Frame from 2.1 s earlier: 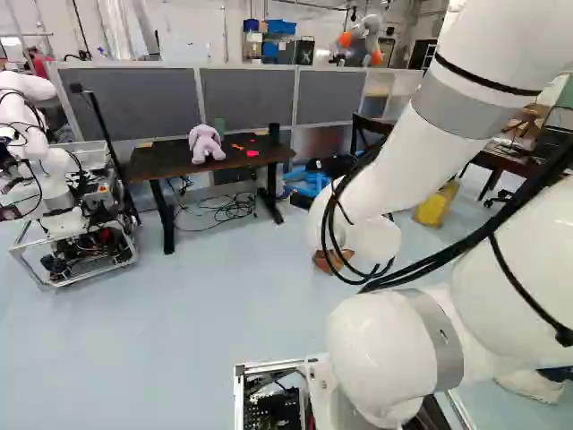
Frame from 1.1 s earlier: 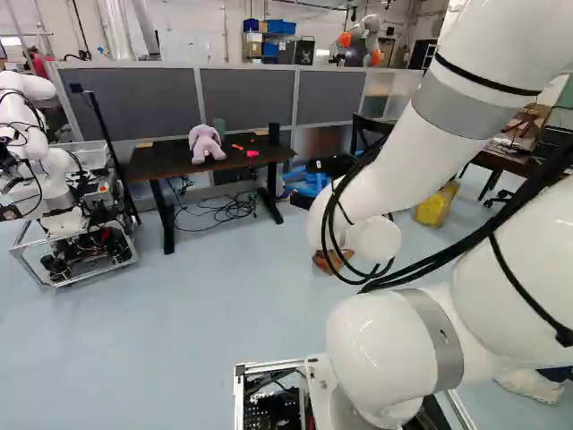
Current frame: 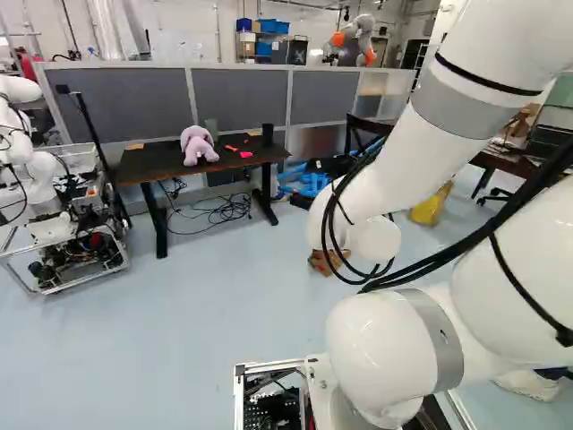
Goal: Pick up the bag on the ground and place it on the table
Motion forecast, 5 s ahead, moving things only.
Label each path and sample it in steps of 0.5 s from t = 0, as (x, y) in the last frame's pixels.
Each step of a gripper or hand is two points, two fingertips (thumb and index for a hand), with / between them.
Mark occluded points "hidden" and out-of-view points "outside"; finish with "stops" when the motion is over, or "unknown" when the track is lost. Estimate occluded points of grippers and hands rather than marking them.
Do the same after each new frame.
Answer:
brown paper bag: (329, 252) (312, 251) (300, 249) (296, 252) (291, 257) (284, 265) (288, 273) (290, 288) (287, 311) (288, 317) (288, 317)

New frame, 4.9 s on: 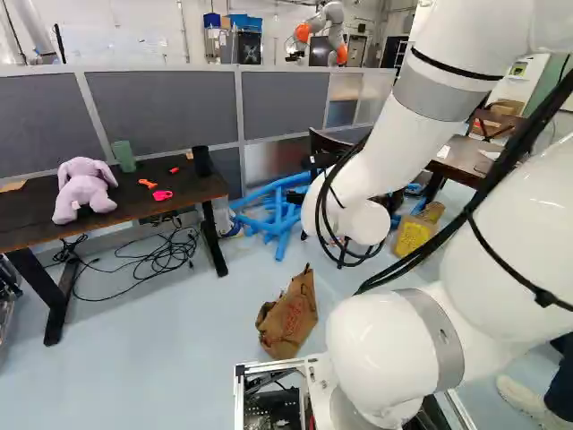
robot's right gripper: (293, 193)/(331, 192) (284, 201)/(320, 198) (279, 212)/(313, 208) (278, 224)/(312, 221) (281, 235)/(315, 234) (281, 243)/(313, 243) (276, 250)/(308, 251) (277, 259)/(309, 262) (278, 266)/(309, 270) (276, 268)/(306, 272) (275, 273)/(304, 277)

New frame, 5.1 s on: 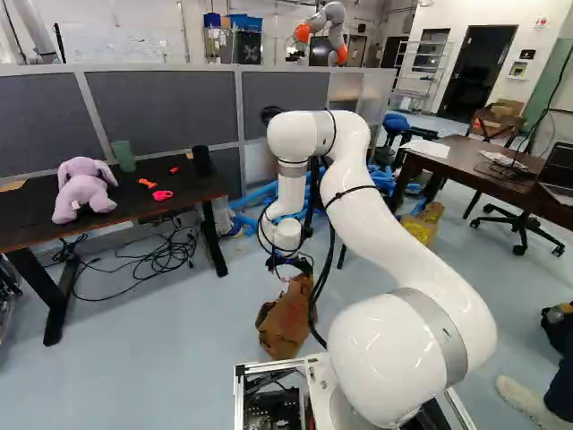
brown paper bag: (288, 317) (288, 317) (288, 317) (288, 317) (288, 317) (288, 319) (286, 320) (286, 318) (286, 315) (286, 311) (286, 306)
robot's right gripper: (275, 274)/(304, 279) (277, 278)/(303, 291) (278, 287)/(300, 306) (276, 298)/(298, 317) (275, 303)/(297, 322) (278, 309)/(293, 322) (285, 316)/(286, 317) (285, 313)/(286, 313) (286, 308)/(287, 309) (286, 303)/(287, 304) (286, 298)/(287, 298)

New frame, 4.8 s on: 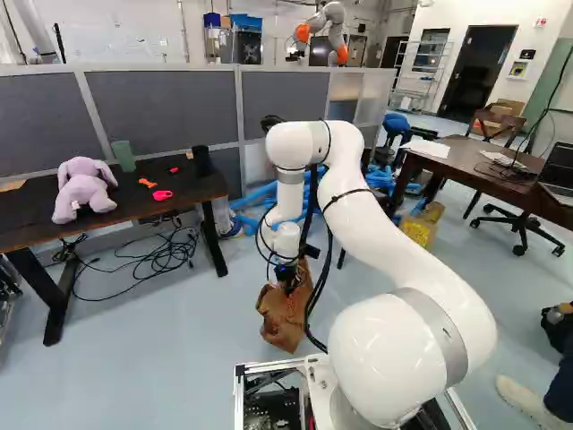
brown paper bag: (286, 308) (286, 302) (286, 296) (287, 290) (288, 288) (288, 286) (289, 284) (289, 283) (290, 280) (292, 276) (294, 270)
robot's right gripper: (286, 300)/(287, 301) (286, 295)/(287, 295) (286, 287)/(288, 288) (286, 280)/(288, 281) (287, 278)/(288, 278) (288, 275)/(289, 276) (289, 273)/(290, 273) (290, 271)/(291, 272) (292, 268)/(293, 269) (294, 262)/(295, 263) (297, 254)/(298, 255)

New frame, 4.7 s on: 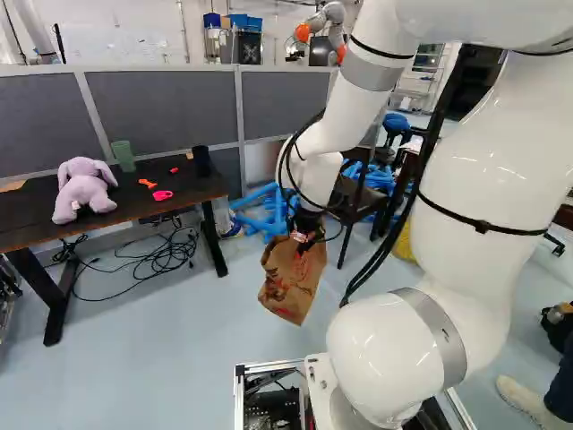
brown paper bag: (293, 275) (295, 267) (297, 258) (302, 251) (305, 240) (310, 230) (316, 221) (323, 212) (326, 198) (326, 182) (326, 171)
robot's right gripper: (295, 259)/(296, 259) (297, 250)/(299, 251) (300, 240)/(301, 241) (304, 234)/(306, 235) (308, 224)/(309, 224) (313, 214)/(315, 214) (319, 205)/(321, 206) (326, 197)/(327, 197) (329, 183)/(331, 183) (328, 166)/(330, 167) (329, 152)/(331, 152)

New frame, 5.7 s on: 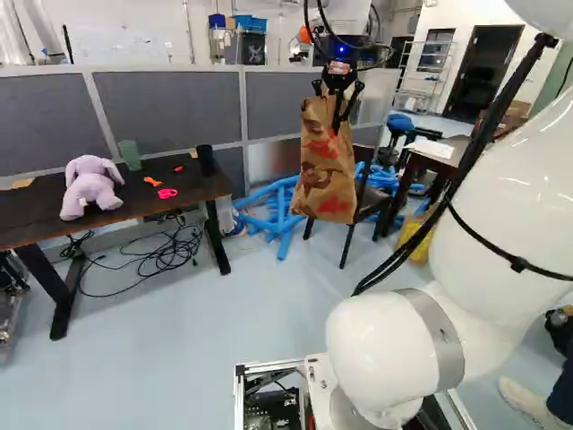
human hand: outside outside outside outside outside outside (21, 73)/(16, 66) (36, 72)/(31, 65) (51, 71)/(46, 64) (45, 71)/(41, 64) (31, 73)/(26, 65)

